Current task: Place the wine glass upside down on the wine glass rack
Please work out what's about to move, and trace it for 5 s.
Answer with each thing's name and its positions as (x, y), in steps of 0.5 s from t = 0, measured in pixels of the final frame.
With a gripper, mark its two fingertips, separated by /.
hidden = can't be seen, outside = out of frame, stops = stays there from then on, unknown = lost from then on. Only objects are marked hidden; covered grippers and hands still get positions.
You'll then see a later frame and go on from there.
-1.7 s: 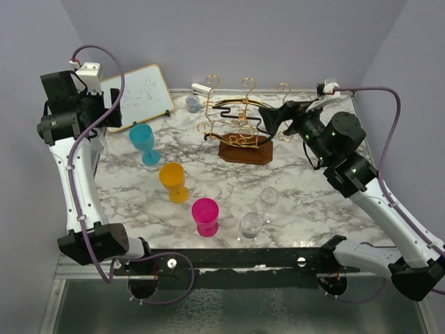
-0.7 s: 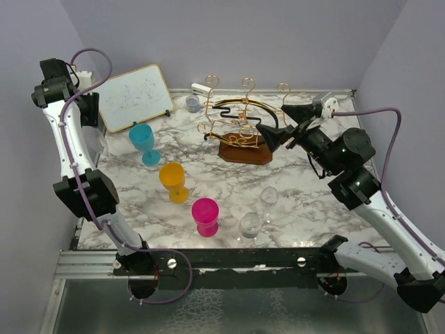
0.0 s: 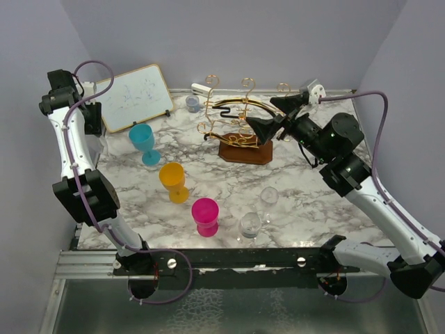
clear champagne flute: (99, 143) (99, 143) (99, 143) (99, 138) (101, 122) (111, 92) (124, 74) (123, 74) (125, 81) (131, 85) (138, 88)
robot's left gripper: (85, 135)/(99, 135) (80, 127)/(94, 127) (82, 132)/(93, 132) (90, 135)/(92, 135) (84, 117)/(87, 117) (90, 82)/(93, 83) (105, 80)/(108, 81) (104, 90)/(106, 90) (108, 104)/(111, 105) (115, 109)/(118, 109) (122, 111)/(124, 111)
robot's right gripper: (248, 117)/(270, 98) (244, 113)/(266, 95) (244, 116)/(265, 98) (245, 118)/(266, 101) (246, 119)/(266, 101) (240, 123)/(256, 105) (229, 116)/(234, 103) (198, 91)/(195, 84) (165, 74)/(158, 69) (151, 69)/(145, 64) (142, 73)/(138, 70)

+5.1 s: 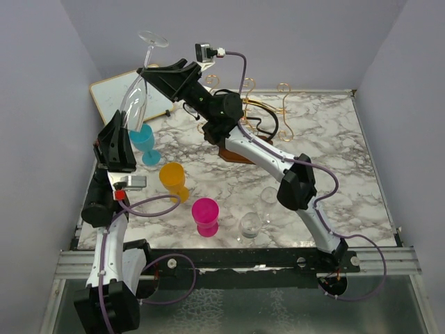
clear champagne flute: (138, 88) (139, 86) (140, 85) (166, 69) (217, 55) (259, 59) (297, 66) (300, 75) (289, 87) (279, 98) (273, 106)
robot's left gripper: (122, 110)/(124, 111) (123, 111)/(126, 112) (123, 107)/(125, 107) (118, 102)/(132, 106) (114, 84)/(135, 95) (113, 86)/(142, 97) (121, 110)/(149, 117) (125, 119)/(151, 124) (129, 128)/(154, 133) (132, 130)/(156, 134) (133, 130)/(156, 134)
robot's right gripper: (141, 74)/(137, 71) (139, 73)/(138, 73) (138, 68)/(138, 68) (169, 50)/(169, 51) (217, 39)/(218, 38) (304, 31)/(306, 31) (313, 49)/(315, 49) (312, 54)/(314, 54) (296, 84)/(297, 83) (277, 96)/(278, 95) (274, 104)/(275, 103)

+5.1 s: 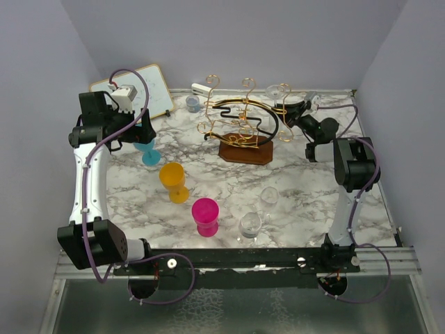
clear champagne flute: (273, 109) (278, 102) (283, 95) (283, 94) (280, 97) (277, 100) stops
blue wine glass: (144, 143) (144, 143) (144, 143) (144, 143) (144, 143) (144, 143) (144, 143) (144, 143) (144, 143) (148, 142) (127, 87)
robot's left gripper: (133, 130)/(156, 133) (133, 130)/(156, 133) (126, 131)/(149, 136) (110, 136)/(135, 138) (109, 136)/(133, 137) (108, 137)/(132, 137) (108, 136)/(132, 136) (108, 129)/(130, 129) (115, 133)/(133, 132) (136, 135)/(136, 135) (111, 80)/(111, 80)
robot's right gripper: (274, 106)/(275, 105) (283, 102)/(284, 101) (286, 88)/(287, 87) (283, 90)/(284, 89) (279, 92)/(280, 91) (275, 100)/(276, 99) (272, 108)/(279, 99) (280, 109)/(296, 96) (300, 112)/(324, 111) (315, 103)/(343, 107) (334, 68)/(361, 67)

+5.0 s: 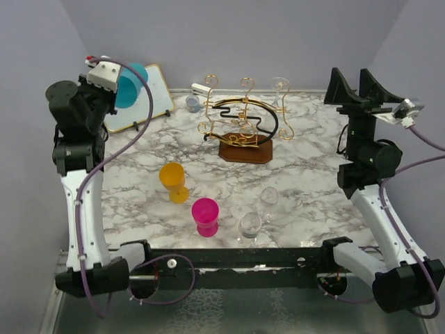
blue wine glass: (127, 87) (133, 71) (153, 92) (161, 98) (165, 99) (165, 99) (163, 97) (186, 73) (246, 71) (276, 133) (275, 151)
robot's left gripper: (112, 81)/(112, 81) (117, 79)/(117, 79) (144, 109)/(144, 109) (159, 114)/(159, 114) (159, 115)/(159, 115) (160, 116)/(160, 116) (160, 116)/(160, 116) (154, 117)/(164, 115) (133, 104)/(150, 106) (122, 88)/(149, 104) (122, 102)/(149, 116)
robot's right gripper: (335, 68)/(362, 68) (252, 90)/(259, 73) (212, 86)/(211, 72) (188, 82)/(187, 74) (178, 85)/(178, 79) (165, 85)/(167, 80) (166, 78)/(166, 78) (179, 68)/(180, 67) (242, 49)/(244, 48) (292, 117)/(294, 116) (274, 147)/(276, 146)

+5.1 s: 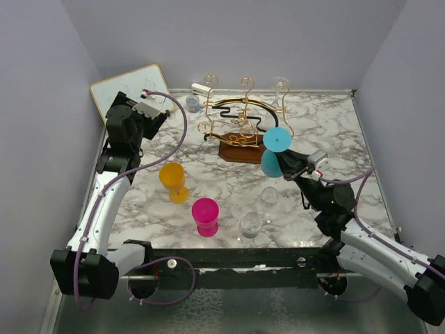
blue wine glass: (275, 152) (273, 154) (273, 152) (271, 150) (272, 145) (278, 145) (285, 148) (280, 148) (277, 152) (274, 152) (271, 149)
robot's left gripper: (122, 103)/(149, 117) (123, 106)/(150, 119) (126, 113)/(152, 125) (126, 115)/(152, 127) (125, 114)/(151, 125) (125, 112)/(151, 124) (124, 112)/(150, 124) (122, 113)/(148, 124) stops
robot's right gripper: (275, 144)/(277, 143) (274, 145)/(275, 144) (274, 142)/(275, 142) (274, 140)/(275, 140) (274, 135)/(276, 135) (281, 134)/(283, 134) (289, 137)/(291, 137) (283, 138)/(285, 137) (281, 142)/(282, 142) (277, 143)/(279, 143) (271, 139)/(275, 138)

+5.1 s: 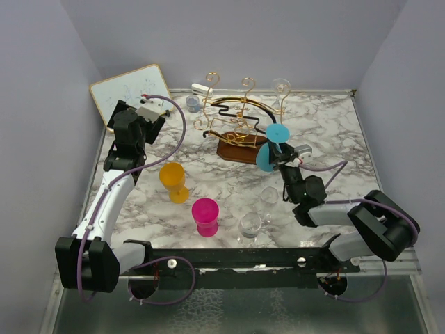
orange wine glass: (174, 182) (174, 182) (174, 182) (174, 182) (174, 182) (174, 182) (174, 182) (172, 182) (154, 141) (126, 91) (141, 104)
robot's left gripper: (120, 113)/(146, 124) (124, 116)/(150, 127) (140, 138)/(162, 154) (150, 158)/(169, 173) (153, 158)/(170, 170) (155, 153)/(171, 165) (159, 163)/(170, 171) (165, 172)/(166, 172) (144, 130)/(144, 130) (113, 93)/(113, 93) (137, 119)/(138, 119)
robot's right gripper: (270, 139)/(277, 137) (275, 139)/(295, 135) (280, 146)/(306, 139) (272, 119)/(300, 111) (270, 112)/(298, 102) (267, 115)/(295, 104) (269, 115)/(297, 104) (272, 115)/(300, 104) (263, 114)/(289, 104) (244, 109)/(267, 94) (221, 117)/(228, 98)

